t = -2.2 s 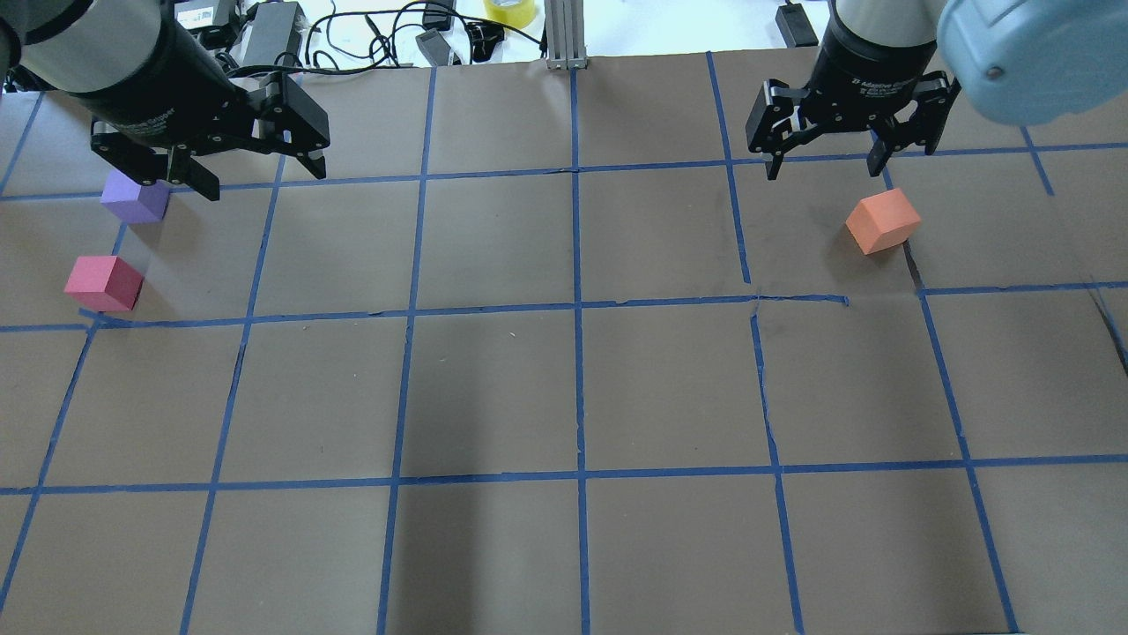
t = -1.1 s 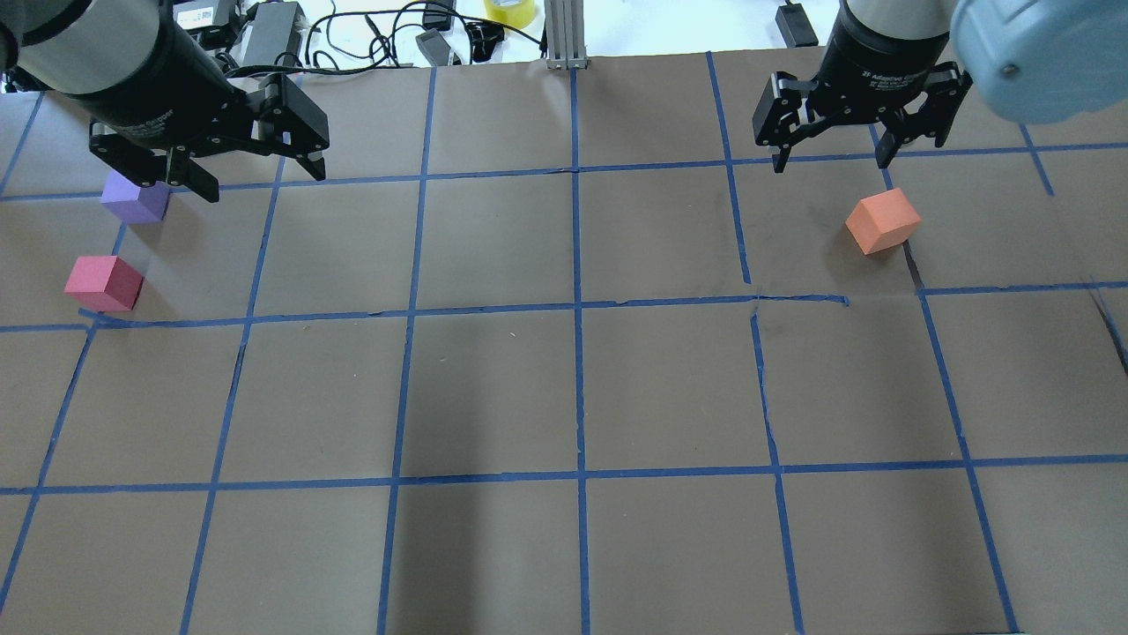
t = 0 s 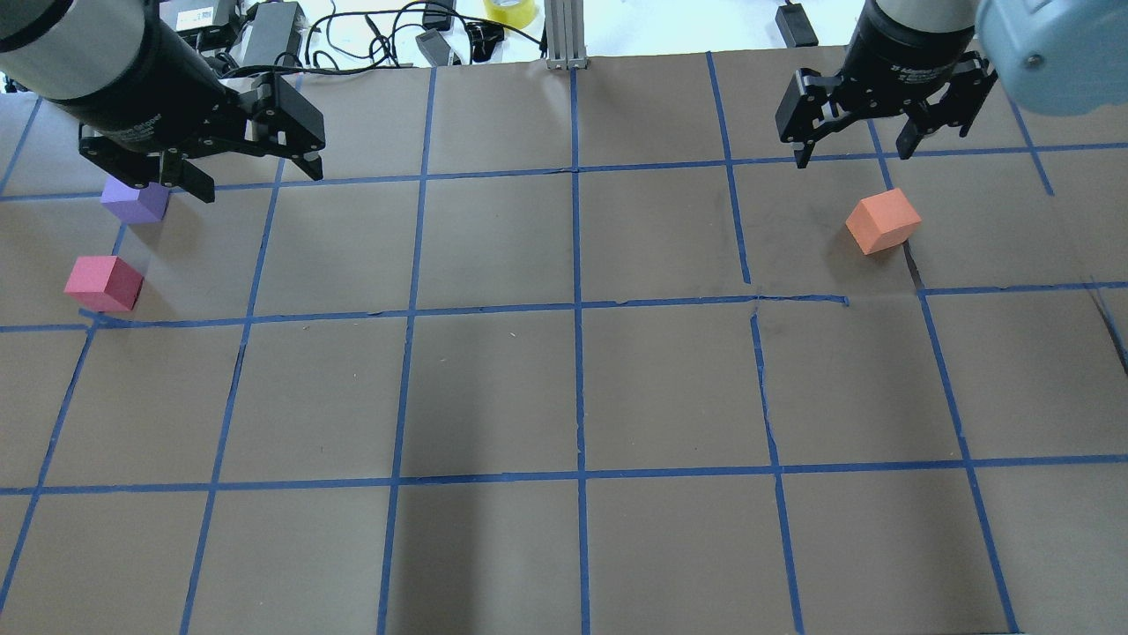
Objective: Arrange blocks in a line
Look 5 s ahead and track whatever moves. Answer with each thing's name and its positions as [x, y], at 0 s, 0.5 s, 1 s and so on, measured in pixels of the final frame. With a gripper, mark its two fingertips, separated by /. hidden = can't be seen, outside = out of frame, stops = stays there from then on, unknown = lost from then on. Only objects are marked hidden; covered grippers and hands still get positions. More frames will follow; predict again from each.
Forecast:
orange block: [883, 220] [883, 220] [883, 220] [883, 220] [885, 219] [888, 217] [856, 208] [800, 199] [655, 213] [578, 230] [547, 246]
robot's left gripper: [219, 195]/[316, 173] [210, 198]/[306, 176] [203, 198]/[298, 174] stops
robot's right gripper: [805, 159]/[899, 152] [866, 158]/[955, 156] [859, 149]/[932, 133] [864, 170]/[922, 145] [857, 192]/[910, 169] [863, 213]/[914, 192] [869, 208]/[905, 196] [780, 193]/[819, 188] [634, 203]/[673, 204] [560, 224]/[596, 223] [533, 237]/[569, 236]

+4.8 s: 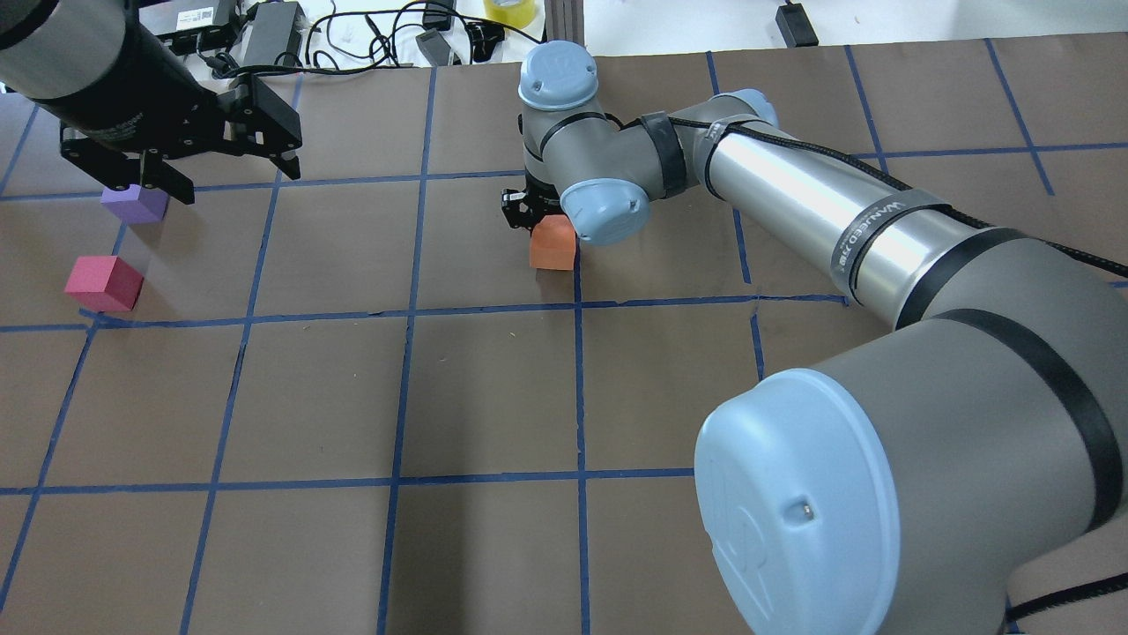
orange block: [553, 242] [543, 249] [543, 249] [543, 249] [543, 249] [543, 249] [543, 249] [549, 249] [543, 254] [538, 248] [527, 235]
robot's left gripper: [199, 197]/[293, 173] [196, 198]/[292, 175] [199, 199]/[291, 174] [262, 187]/[337, 173] [375, 196]/[440, 182] [467, 210]/[527, 198] [497, 224]/[555, 214] [511, 225]/[569, 215] [511, 215]/[569, 205] [509, 246]/[566, 236] [521, 254]/[562, 245]
robot's right gripper: [541, 232]/[577, 231] [526, 237]/[569, 235] [526, 207]/[589, 206] [633, 163]/[711, 157] [727, 171]/[809, 155] [762, 161]/[847, 149] [770, 156]/[855, 145] stops

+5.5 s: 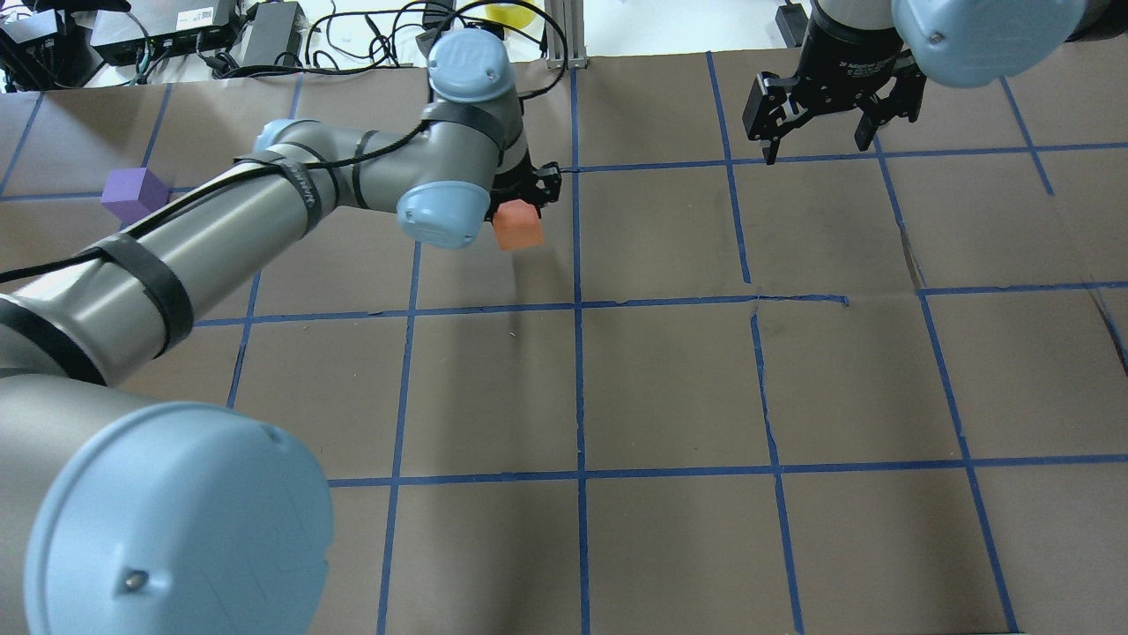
orange block: [516, 222] [358, 187] [240, 188] [123, 206] [101, 206] [99, 208] [102, 218] [108, 228] [115, 240] stops
robot's left gripper: [477, 214]/[512, 204] [341, 186]/[377, 176] [217, 188]/[254, 180] [113, 201]/[150, 202] [90, 203]/[125, 203] [92, 205]/[126, 204] [95, 217]/[129, 216] [99, 225]/[133, 223] [105, 240]/[139, 238] stops

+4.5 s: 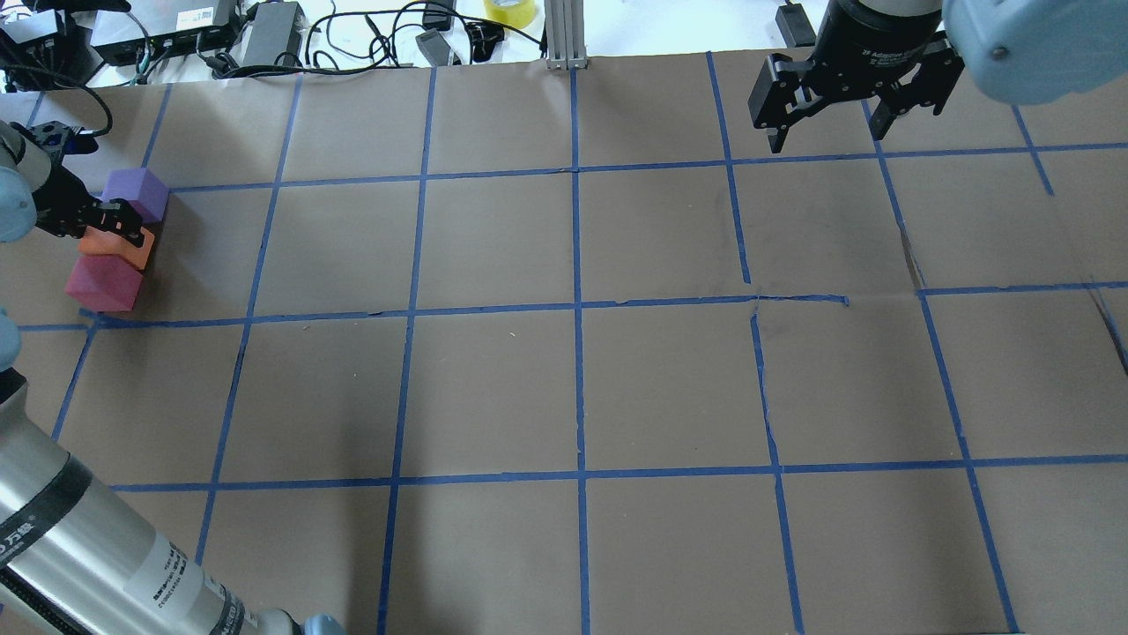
robot's left gripper: [108, 244]/[142, 242] [110, 243]/[144, 242] [112, 243]/[145, 242] [112, 243]/[145, 242] [111, 243]/[144, 242] [102, 239]/[145, 238] [94, 235]/[149, 234] [109, 232]/[161, 230] [90, 220]/[145, 220] [26, 190]/[90, 191] outside

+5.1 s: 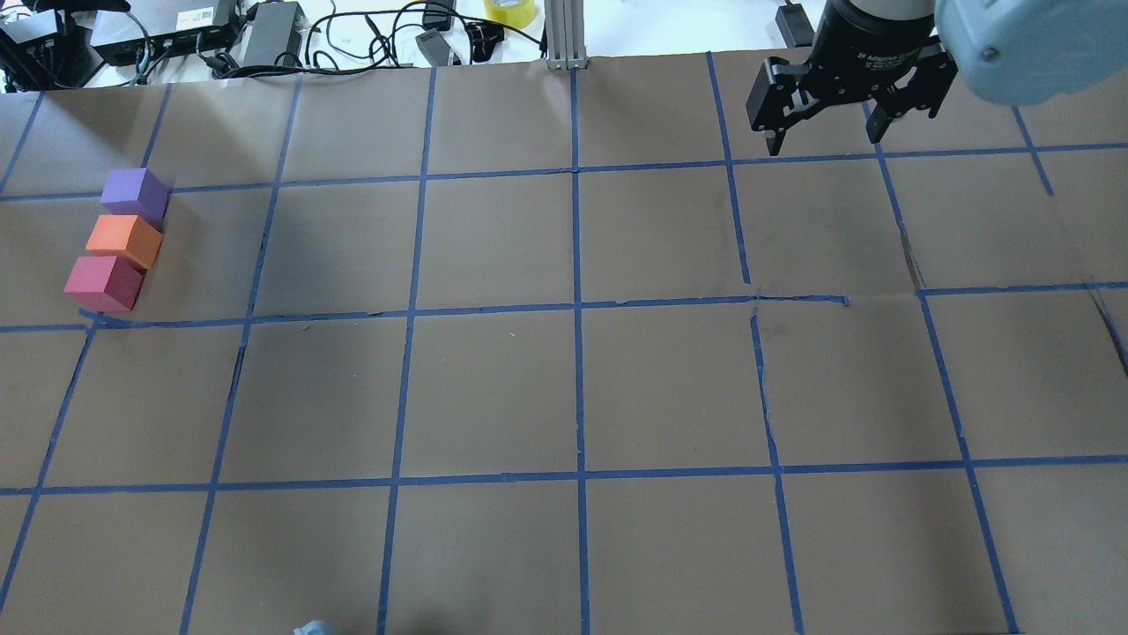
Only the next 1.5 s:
robot's left gripper: outside outside/[59, 125] [196, 157]/[294, 142] [257, 183]/[354, 171]

